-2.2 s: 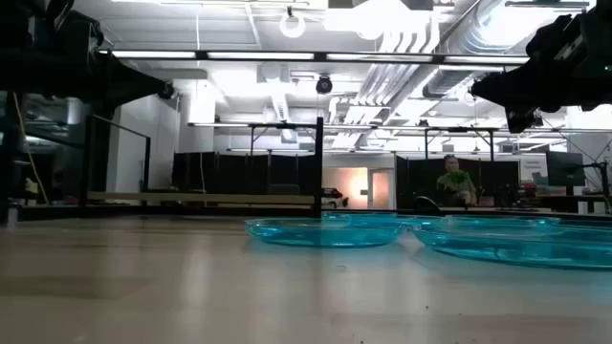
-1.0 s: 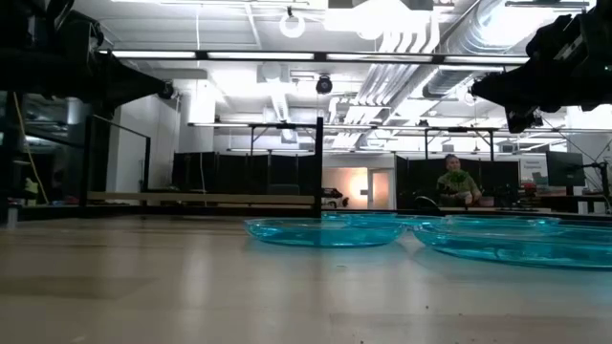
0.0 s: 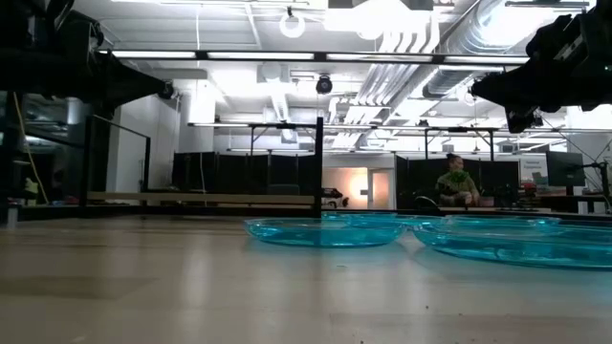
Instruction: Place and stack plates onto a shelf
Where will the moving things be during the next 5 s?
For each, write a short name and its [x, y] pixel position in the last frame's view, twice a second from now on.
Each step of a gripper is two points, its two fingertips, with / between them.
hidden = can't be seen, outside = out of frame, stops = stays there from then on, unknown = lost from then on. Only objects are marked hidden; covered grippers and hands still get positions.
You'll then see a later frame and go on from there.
robot's right gripper: [474, 91]/[474, 91] [474, 91]/[474, 92] [474, 91]/[474, 91] [474, 91]/[473, 91] [467, 81]/[467, 82] [469, 39]/[469, 40] [433, 76]/[435, 78] [511, 168]/[538, 171] [523, 192]/[552, 193] [523, 216]/[553, 214] [527, 220]/[555, 217]

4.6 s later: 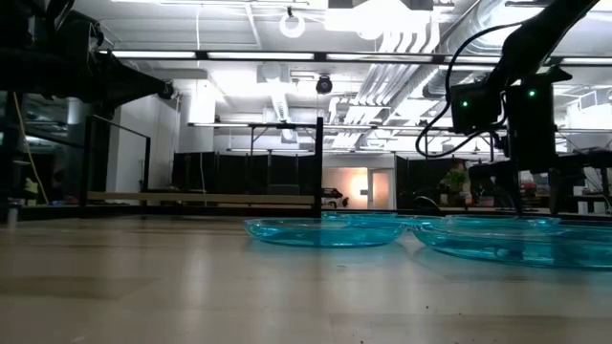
translucent blue plate: [502, 223] [508, 223] [507, 223] [507, 223] [486, 221] [473, 221] [473, 221] [473, 221] [473, 221] [463, 213] [444, 207]
robot's right gripper: [522, 218]/[551, 216] [526, 219]/[555, 216] [534, 219]/[562, 214] [532, 227]/[553, 224] [534, 209]/[534, 209] [497, 153]/[497, 153] [524, 193]/[529, 194] [513, 209]/[538, 216] [504, 216]/[526, 225] [506, 226]/[508, 227] [488, 204]/[488, 204]

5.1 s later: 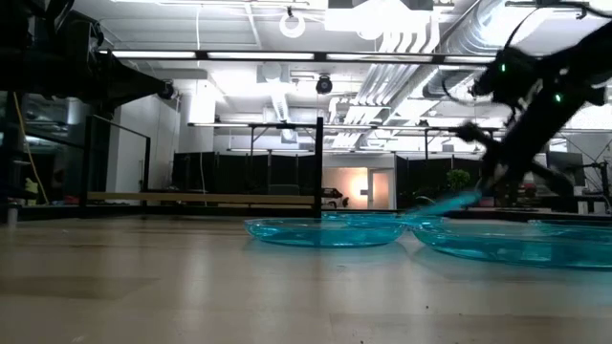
translucent blue plate: [441, 206] [404, 124] [335, 65] [253, 43] [248, 107] [260, 168] [263, 177] [266, 186] stops
robot's left gripper: [167, 88]/[167, 88] [167, 88]/[167, 88] [167, 88]/[167, 88] [167, 88]/[167, 88] [167, 88]/[167, 88] [167, 89]/[167, 89] [167, 89]/[167, 88] [167, 89]/[167, 89] [167, 89]/[167, 89] [167, 89]/[167, 89] [166, 63]/[166, 63]
robot's right gripper: [477, 188]/[478, 188] [441, 118]/[441, 118] [392, 95]/[392, 95] [290, 68]/[290, 68] [271, 95]/[271, 95] [284, 145]/[284, 145] [291, 145]/[291, 145] [290, 145]/[295, 146] [300, 99]/[311, 102] [366, 78]/[375, 86] [398, 27]/[400, 48]

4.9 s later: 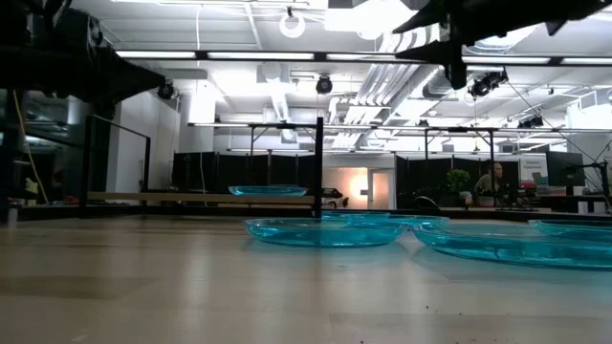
translucent blue plate: [325, 232] [325, 232] [325, 232] [330, 233] [335, 234] [313, 209] [272, 166] [230, 124] [249, 150] [262, 169] [266, 174]
translucent blue plate: [531, 245] [531, 245] [531, 245] [535, 245] [539, 245] [543, 246] [547, 246] stops
robot's left gripper: [167, 80]/[167, 79] [194, 39]/[193, 35] [263, 133]/[273, 118] [289, 218]/[303, 209] [302, 221]/[316, 213] [293, 235]/[301, 232] [284, 141]/[284, 141] [193, 116]/[193, 116] [214, 144]/[214, 144] [230, 157]/[230, 157] [234, 161]/[234, 161]
robot's right gripper: [393, 33]/[396, 53] [399, 17]/[400, 39] [400, 22]/[402, 43] [403, 33]/[405, 54] [403, 34]/[405, 55] [403, 34]/[405, 55] [403, 36]/[406, 57] stops

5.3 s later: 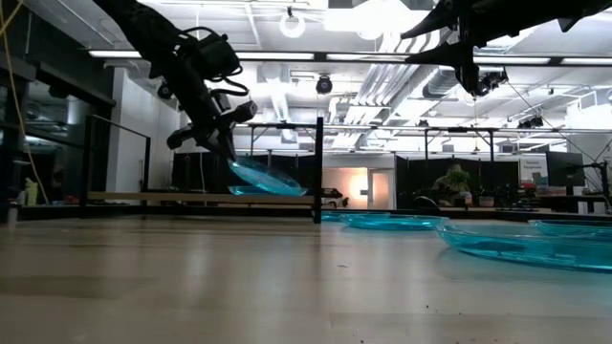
translucent blue plate: [266, 177] [270, 189] stops
translucent blue plate: [394, 222] [394, 222] [394, 222] [394, 222] [394, 222] [394, 222] [392, 222] [393, 207] [377, 164] [327, 90] [298, 73]
robot's left gripper: [233, 161]/[235, 161] [229, 154]/[239, 151] [242, 43]/[246, 31] [228, 21]/[228, 6] [228, 24]/[229, 8] [228, 24]/[229, 8] [228, 24]/[229, 9] [228, 25]/[229, 9] [228, 24]/[229, 8] [243, 47]/[245, 26] [254, 72]/[257, 41]
robot's right gripper: [402, 40]/[405, 59] [402, 39]/[405, 59] [397, 12]/[399, 32] [395, 56]/[402, 74] [441, 180]/[457, 187] [428, 216]/[445, 220] [414, 223]/[429, 228] [426, 211]/[426, 211] [418, 129]/[418, 129] [360, 58]/[360, 58] [327, 53]/[327, 53]

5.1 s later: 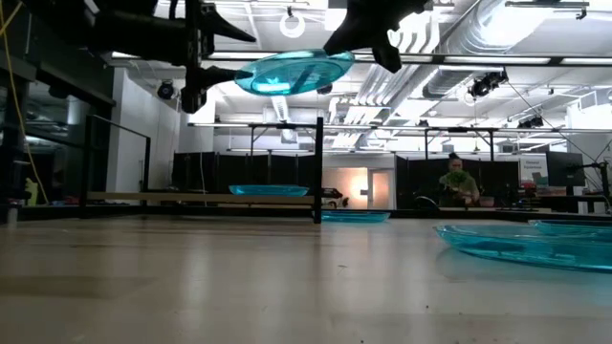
translucent blue plate: [294, 73] [289, 62] [287, 66] [227, 68] [204, 82] [203, 123] [187, 158] [175, 178] [176, 178] [181, 177] [185, 176]
robot's left gripper: [255, 75]/[259, 44] [259, 89]/[264, 61] [261, 78]/[262, 75] [215, 65]/[215, 65] [183, 85]/[183, 85] [184, 126]/[184, 126] [169, 167]/[169, 167] [158, 175]/[159, 174] [158, 177]/[165, 166] [165, 181]/[174, 165] [166, 175]/[174, 161]
robot's right gripper: [327, 52]/[327, 52] [324, 47]/[324, 47] [331, 44]/[332, 46] [368, 14]/[376, 32] [371, 26]/[380, 41] stops

